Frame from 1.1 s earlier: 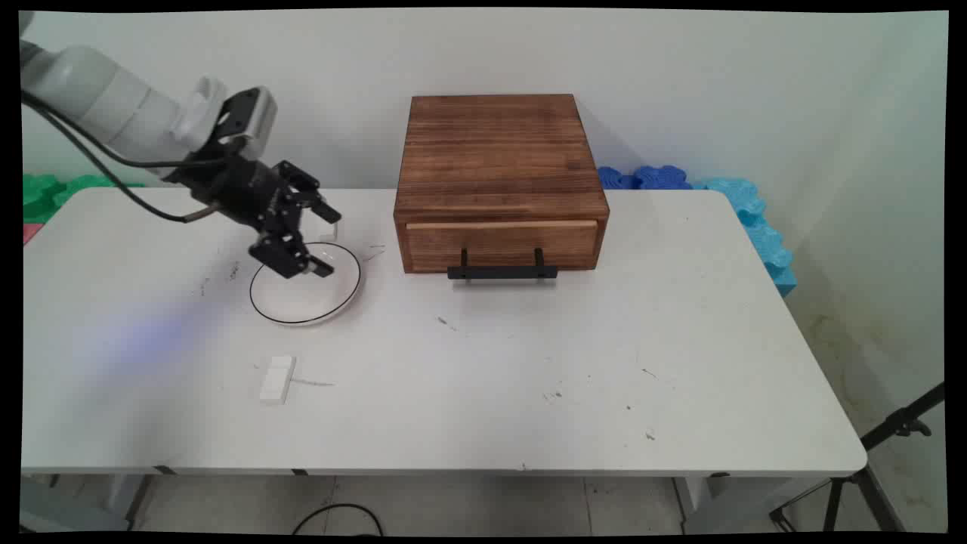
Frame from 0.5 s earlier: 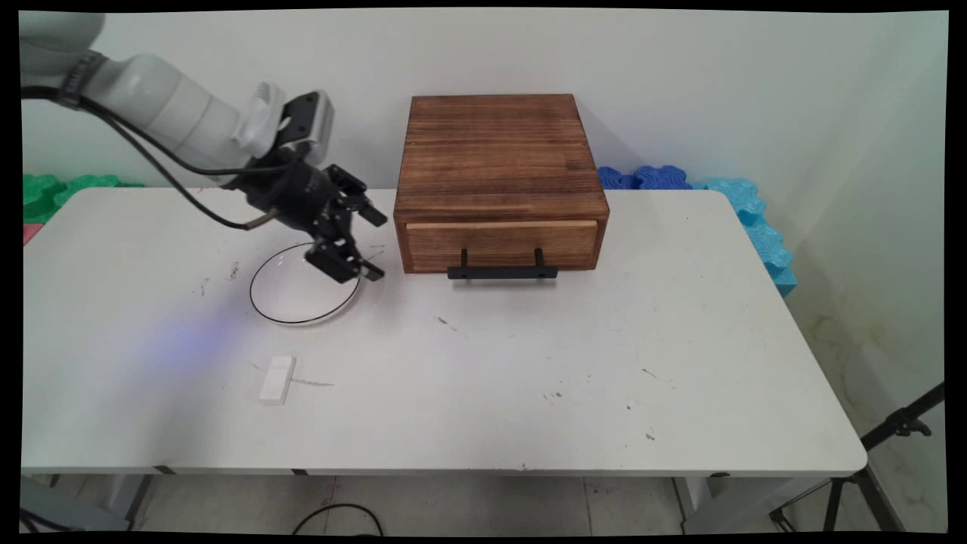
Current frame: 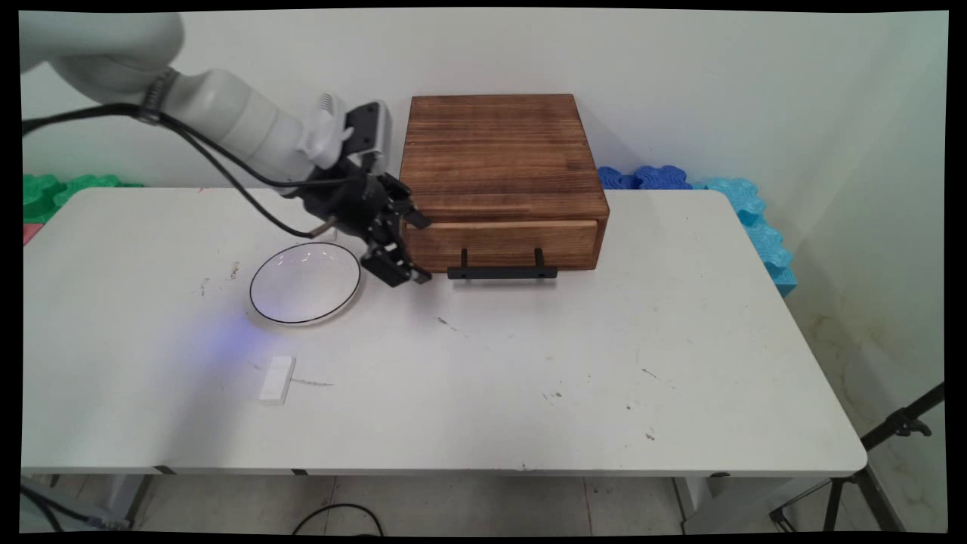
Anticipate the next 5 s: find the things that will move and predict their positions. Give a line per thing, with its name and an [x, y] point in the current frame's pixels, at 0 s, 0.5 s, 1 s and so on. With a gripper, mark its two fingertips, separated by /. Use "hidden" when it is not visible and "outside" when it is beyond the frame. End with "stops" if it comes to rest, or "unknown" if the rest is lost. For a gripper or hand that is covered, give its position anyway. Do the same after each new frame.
wooden drawer with black handle: [499, 190] [499, 190] [499, 190] [499, 190] [499, 190] [499, 192] [499, 201] [500, 210] [502, 220] [502, 229] [503, 240]
metal fork: hidden hidden hidden hidden hidden hidden hidden hidden [502, 247] [503, 256] [505, 268]
black robot gripper: [429, 222]/[429, 278] [461, 229]/[464, 282] [477, 240]/[483, 291] [487, 252]/[493, 301] [491, 261]/[497, 311] [491, 268]/[498, 321] [490, 281]/[497, 335] [488, 294]/[495, 350] [486, 305]/[493, 362] [486, 317]/[491, 375] [485, 330]/[489, 391]

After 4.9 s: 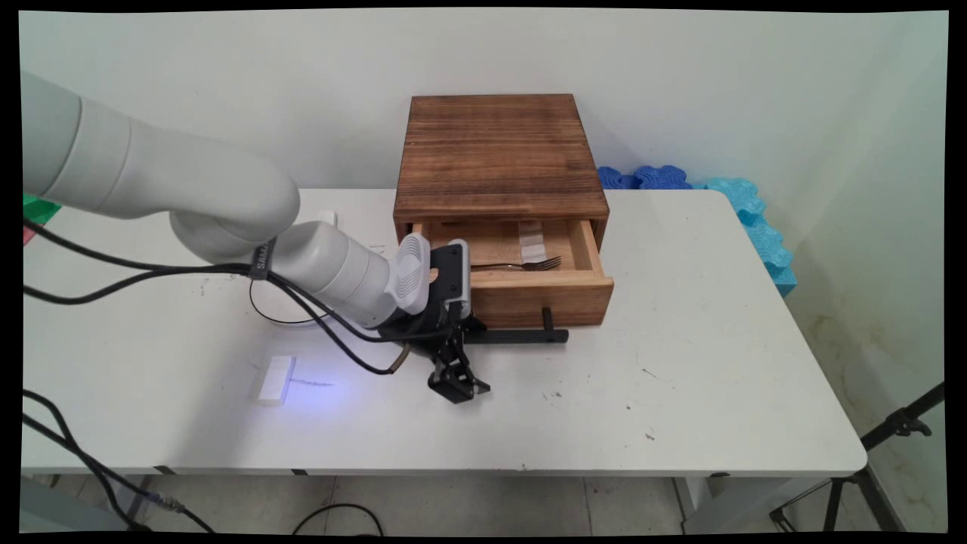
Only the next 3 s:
wooden drawer with black handle: [503, 239] [505, 252] [506, 265] [508, 278] [509, 290] [511, 304] [512, 316]
metal fork: [505, 266] [505, 279] [506, 292] [506, 305] [508, 317] [509, 332] [511, 343]
metal table knife: [500, 221] [502, 229] [502, 240] [503, 250] [503, 261] [505, 273] [505, 281]
black robot gripper: [485, 328]/[489, 388] [484, 345]/[487, 408] [485, 362]/[485, 429] [487, 380]/[485, 450] [488, 397]/[485, 473] [489, 418]/[485, 497] [489, 434]/[483, 515]

